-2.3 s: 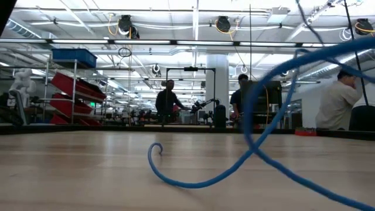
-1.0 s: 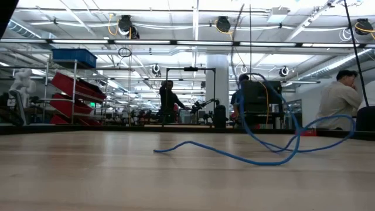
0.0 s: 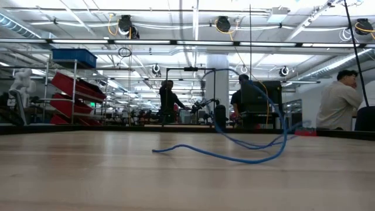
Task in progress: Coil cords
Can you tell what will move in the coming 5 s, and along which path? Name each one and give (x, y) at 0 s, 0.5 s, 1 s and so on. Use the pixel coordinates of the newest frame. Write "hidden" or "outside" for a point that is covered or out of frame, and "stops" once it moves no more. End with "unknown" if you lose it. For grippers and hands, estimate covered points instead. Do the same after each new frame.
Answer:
blue cord: (243, 126) (234, 123) (236, 117) (244, 117) (245, 117) (246, 117) (247, 117) (245, 118) (244, 121) (251, 122) (295, 116)

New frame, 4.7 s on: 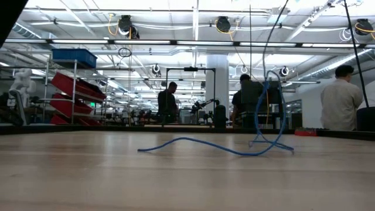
blue cord: (255, 122) (321, 111) (322, 99) (289, 74) (253, 76) (230, 71) (210, 75) (211, 111) (311, 126) (305, 132) (314, 133)

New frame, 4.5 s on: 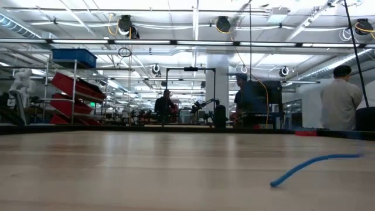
blue cord: (305, 132) (314, 133) (324, 134) (334, 135) (335, 131) (329, 110) (254, 132) (278, 132) (284, 125) (285, 118) (291, 107)

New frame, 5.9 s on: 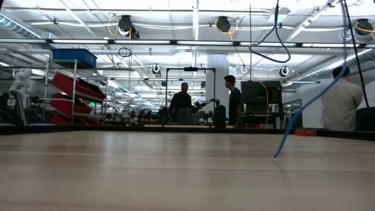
blue cord: (305, 76) (275, 73) (328, 76) (304, 69) (307, 65) (314, 67) (321, 71) (327, 75) (300, 76) (319, 74) (292, 62)

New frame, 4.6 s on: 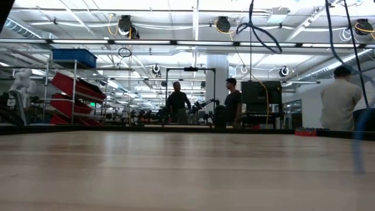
blue cord: (325, 73) (284, 59) (299, 26) (325, 79) (311, 76) hidden hidden hidden hidden hidden hidden

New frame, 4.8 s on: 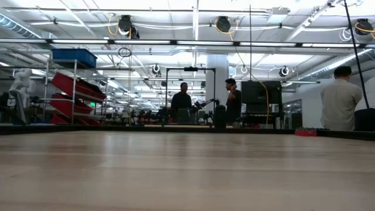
blue cord: hidden hidden hidden (281, 53) (283, 100) (290, 106) (296, 112) (302, 117) (302, 116) (287, 118) (277, 120)

